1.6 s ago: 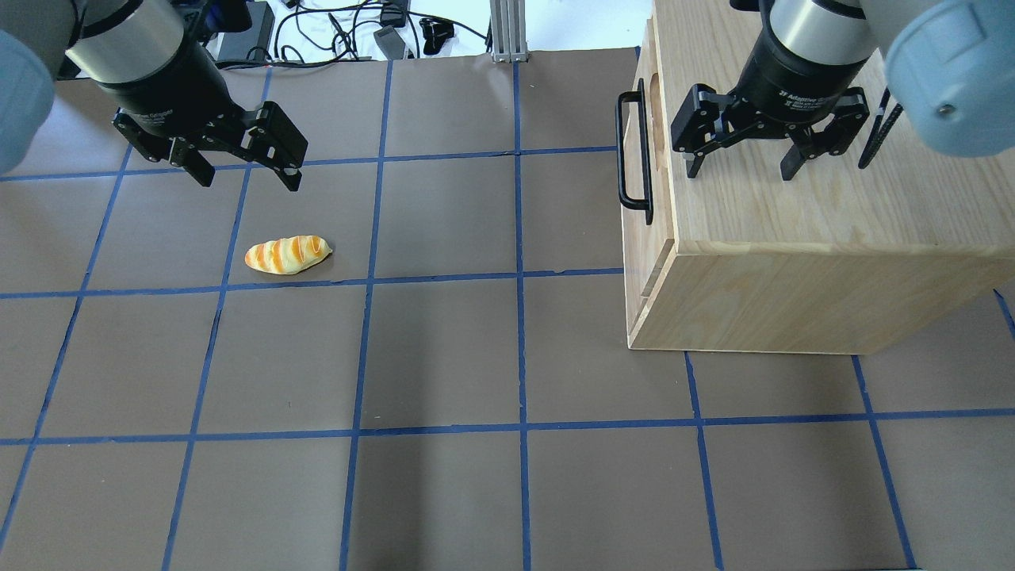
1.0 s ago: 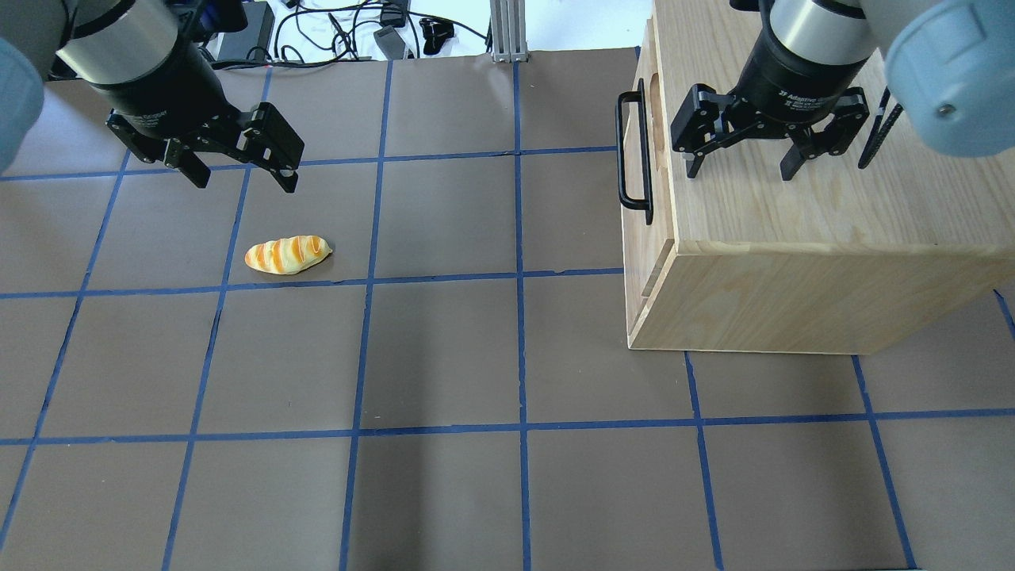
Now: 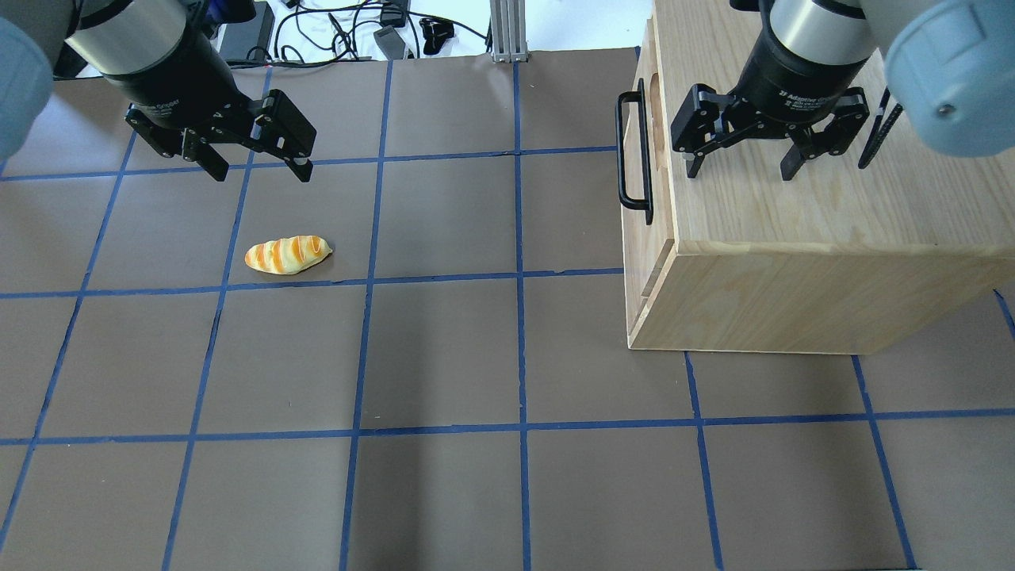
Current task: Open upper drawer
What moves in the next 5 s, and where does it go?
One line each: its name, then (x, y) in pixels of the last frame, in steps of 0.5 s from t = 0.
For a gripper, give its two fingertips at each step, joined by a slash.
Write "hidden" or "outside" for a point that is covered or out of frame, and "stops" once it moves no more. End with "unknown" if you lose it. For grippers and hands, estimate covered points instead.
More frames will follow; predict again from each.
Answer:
robot's left gripper: (229, 174)/(307, 175) (234, 172)/(311, 172) (278, 163)/(356, 158) (356, 161)/(431, 155) (418, 163)/(491, 157) (464, 143)/(536, 132) (506, 144)/(577, 128) (529, 149)/(598, 131) (548, 161)/(618, 143) (561, 167)/(631, 148) (563, 170)/(632, 152)

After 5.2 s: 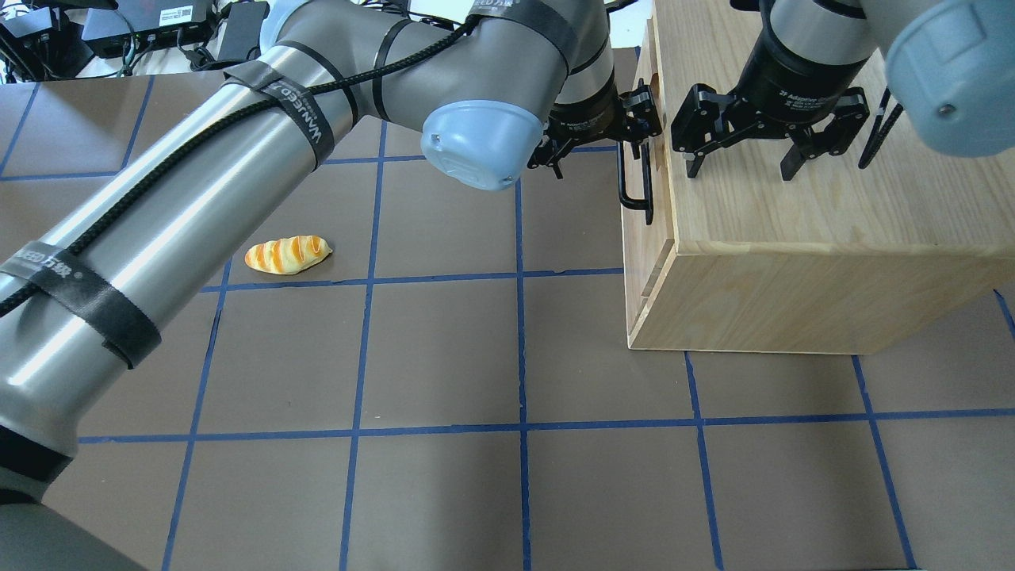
wooden drawer with black handle: (755, 162) (755, 162) (754, 162) (742, 162) (730, 162) (713, 162) (693, 162) (673, 162) (658, 162) (643, 162) (629, 162)
robot's left gripper: (563, 171)/(632, 153) (562, 174)/(630, 157) (555, 172)/(624, 156) (540, 162)/(609, 150) (530, 162)/(599, 153) (512, 155)/(580, 147) (493, 149)/(561, 140) (467, 142)/(534, 134) (452, 140)/(519, 132) (440, 139)/(507, 131) (423, 135)/(490, 128)

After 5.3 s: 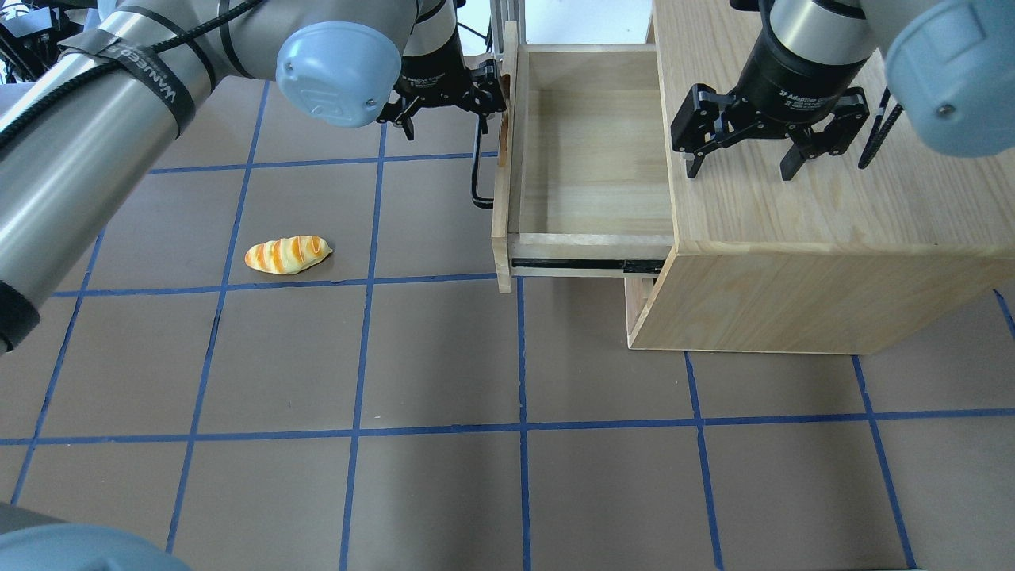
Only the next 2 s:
robot's left gripper: (415, 133)/(482, 127) (411, 133)/(479, 127) (393, 124)/(464, 117) (307, 90)/(381, 83) (210, 109)/(286, 104)

